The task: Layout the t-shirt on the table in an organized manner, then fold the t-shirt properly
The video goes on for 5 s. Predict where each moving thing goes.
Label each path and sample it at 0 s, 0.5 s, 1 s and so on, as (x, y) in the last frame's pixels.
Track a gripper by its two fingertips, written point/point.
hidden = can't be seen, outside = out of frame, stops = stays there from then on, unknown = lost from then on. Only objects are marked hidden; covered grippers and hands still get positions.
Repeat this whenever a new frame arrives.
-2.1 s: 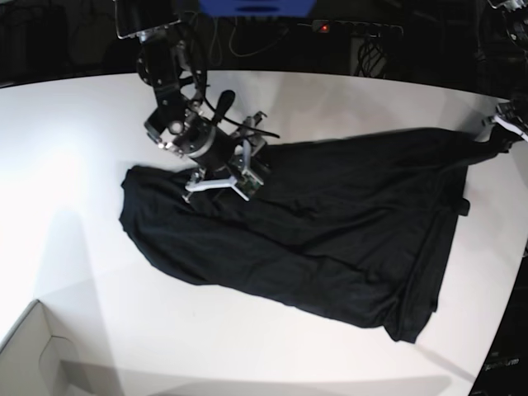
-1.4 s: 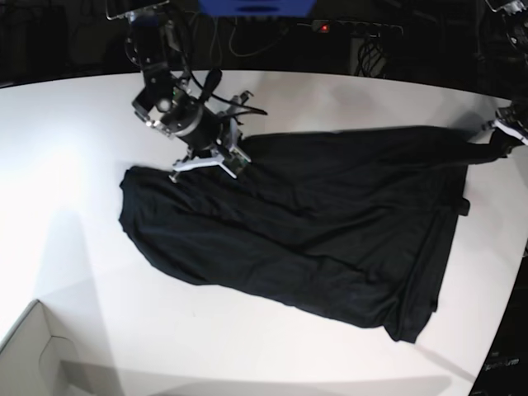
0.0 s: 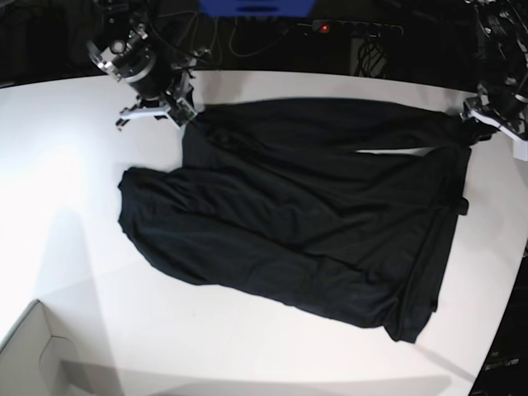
robot's left gripper: (475, 137)/(462, 140) (480, 142)/(466, 145) (498, 174)/(478, 181) (479, 152)/(458, 160) (468, 143)/(449, 152) (464, 148)/(454, 154) (468, 168)/(466, 169) (480, 188)/(478, 189) stops
robot's right gripper: (189, 118)/(188, 118) (183, 98)/(182, 99) (170, 118)/(170, 119) (170, 123)/(170, 124) (171, 123)/(170, 123) (171, 123)/(170, 123) (172, 147)/(165, 151) (187, 153)/(167, 166) (178, 176)/(159, 189) (142, 191)/(122, 201) (135, 219)/(114, 229)

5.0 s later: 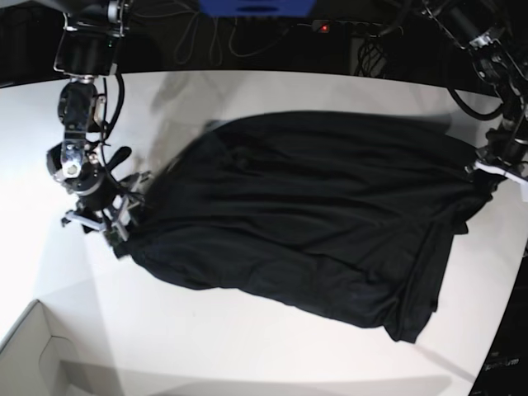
black t-shirt: (312, 212) (311, 212) (312, 212) (312, 212) (312, 212) (312, 212) (311, 212) (309, 212) (306, 210) (302, 207) (300, 203)
robot's left gripper: (481, 190)/(480, 191) (480, 190)/(479, 190) (480, 190)/(479, 190) (480, 190)/(479, 190) (481, 194)/(480, 194) (481, 193)/(480, 194) (482, 194)/(480, 194) (483, 197)/(481, 198) (484, 197)/(482, 198) (483, 186)/(481, 186) (500, 180)/(499, 181)
robot's right gripper: (135, 219)/(114, 229) (116, 215)/(95, 222) (151, 238)/(130, 249) (131, 253)/(109, 262) (131, 193)/(107, 203) (140, 207)/(118, 214) (100, 213)/(98, 214) (93, 252)/(91, 253) (96, 280)/(94, 281) (54, 220)/(53, 220) (90, 156)/(89, 157)

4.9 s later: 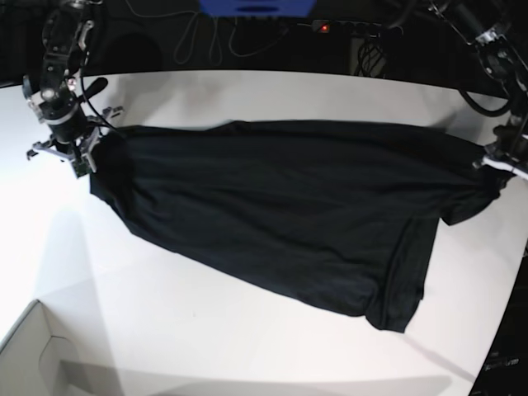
black t-shirt: (299, 205) (306, 199) (314, 193) (295, 190) (282, 183) (282, 183) (283, 183) (284, 183) (284, 183) (283, 181) (282, 178)
robot's left gripper: (491, 187)/(489, 187) (511, 161)/(510, 162) (506, 153)/(504, 153) (487, 128)/(480, 133) (519, 165)/(507, 173) (511, 199)/(500, 208) (414, 264)/(397, 268) (428, 260)/(412, 268) (424, 256)/(423, 256) (436, 251)/(436, 251) (456, 271)/(456, 271)
robot's right gripper: (88, 164)/(87, 165) (108, 142)/(106, 143) (113, 136)/(100, 142) (80, 142)/(61, 145) (62, 150)/(36, 151) (60, 165)/(34, 165) (66, 175)/(40, 176) (62, 182)/(36, 183) (119, 235)/(92, 243) (173, 247)/(149, 258) (192, 234)/(170, 244)

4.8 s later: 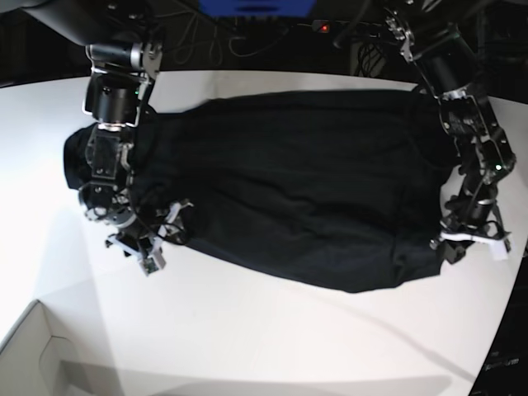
black t-shirt: (282, 179) (282, 177) (282, 174) (281, 171) (280, 169) (280, 169) (280, 169) (280, 169) (280, 170) (277, 175) (272, 187)
robot's left gripper: (449, 260)/(448, 260) (456, 260)/(456, 261) (471, 239)/(471, 239) (478, 233)/(478, 233) (478, 232)/(478, 232) (477, 231)/(477, 231) (477, 228)/(477, 228) stops
robot's right gripper: (181, 239)/(158, 248) (181, 243)/(180, 243) (151, 243)/(150, 244) (157, 186)/(153, 188) (158, 234)/(138, 245) (252, 250)/(232, 264) (274, 243)/(254, 256) (270, 259)/(249, 270) (261, 251)/(246, 257) (251, 290)/(249, 291) (229, 363)/(227, 363)

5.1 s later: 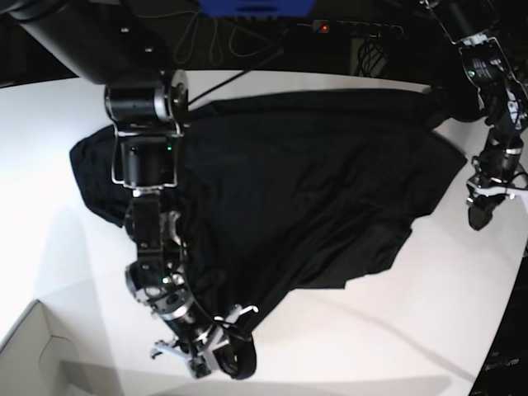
black t-shirt: (271, 190) (271, 191) (272, 191) (273, 191) (275, 191) (275, 191) (289, 186) stops
robot's left gripper: (476, 226)/(476, 226) (475, 225)/(475, 225) (412, 228)/(412, 228) (433, 195)/(432, 195) (479, 214)/(479, 214) (391, 238)/(391, 238) (454, 189)/(454, 189) (462, 195)/(462, 195) (461, 204)/(461, 204) stops
robot's right gripper: (227, 368)/(225, 369) (204, 353)/(173, 360) (222, 256)/(193, 266) (245, 189)/(220, 209) (233, 208)/(206, 229) (199, 237)/(169, 252) (201, 251)/(172, 266) (235, 279)/(209, 291) (239, 328)/(212, 334) (229, 304)/(201, 307) (222, 302)/(216, 303)

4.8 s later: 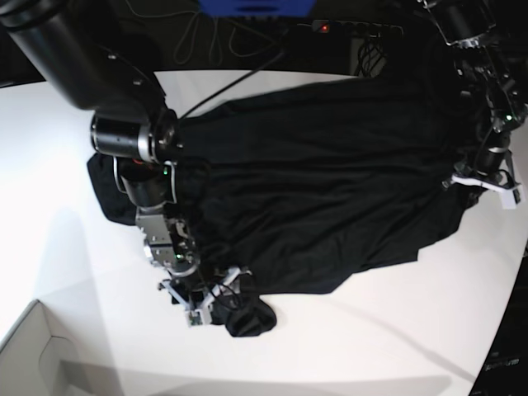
robot's left gripper: (463, 206)/(463, 206) (462, 203)/(462, 203) (465, 195)/(465, 195) (474, 195)/(474, 195) (474, 206)/(474, 206) (474, 209)/(474, 210) (474, 210)/(474, 210) (476, 235)/(476, 235) (426, 265)/(421, 267) (398, 290)/(373, 297) (308, 295)/(280, 290)
robot's right gripper: (234, 302)/(206, 306) (219, 304)/(218, 304) (221, 309)/(205, 311) (224, 269)/(209, 271) (249, 246)/(233, 253) (242, 283)/(226, 290) (258, 268)/(241, 275) (233, 340)/(230, 342) (246, 360)/(242, 362) (244, 301)/(241, 302) (220, 220)/(217, 222)

